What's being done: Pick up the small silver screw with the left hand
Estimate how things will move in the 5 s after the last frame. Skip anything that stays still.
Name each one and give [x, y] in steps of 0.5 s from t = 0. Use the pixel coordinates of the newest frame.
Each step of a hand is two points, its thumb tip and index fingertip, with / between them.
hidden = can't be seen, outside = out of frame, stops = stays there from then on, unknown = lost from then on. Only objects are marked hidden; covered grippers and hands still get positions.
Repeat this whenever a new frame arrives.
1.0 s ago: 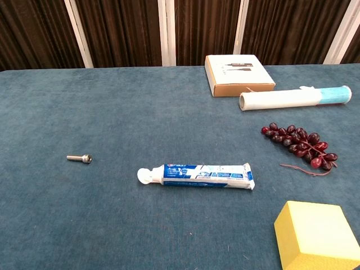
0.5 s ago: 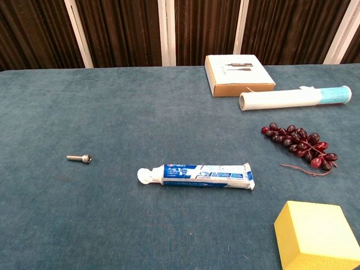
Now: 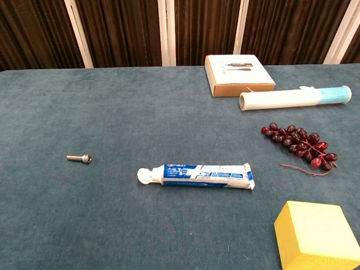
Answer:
left robot hand: outside outside outside [8, 140]/[28, 120] [36, 145]/[53, 126] [48, 160]/[64, 140] [62, 164]/[73, 150] [69, 164]/[76, 152] [70, 162]/[74, 157] [66, 161]/[70, 156] [69, 162]/[74, 156]

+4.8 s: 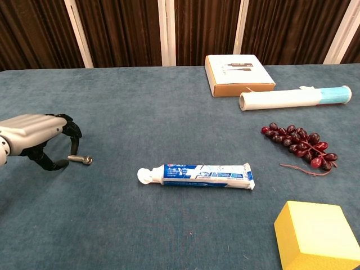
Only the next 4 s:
small silver screw: [81, 159] [81, 159] [81, 159] [76, 153] [66, 139] [56, 144] [58, 147] stops
left robot hand: [68, 162]/[73, 156] [71, 161]/[74, 156] [72, 161]/[74, 156] [67, 152]/[69, 147] [58, 135]/[61, 131] [49, 140]/[52, 136] [51, 143]/[57, 136] [52, 148]/[78, 117] outside

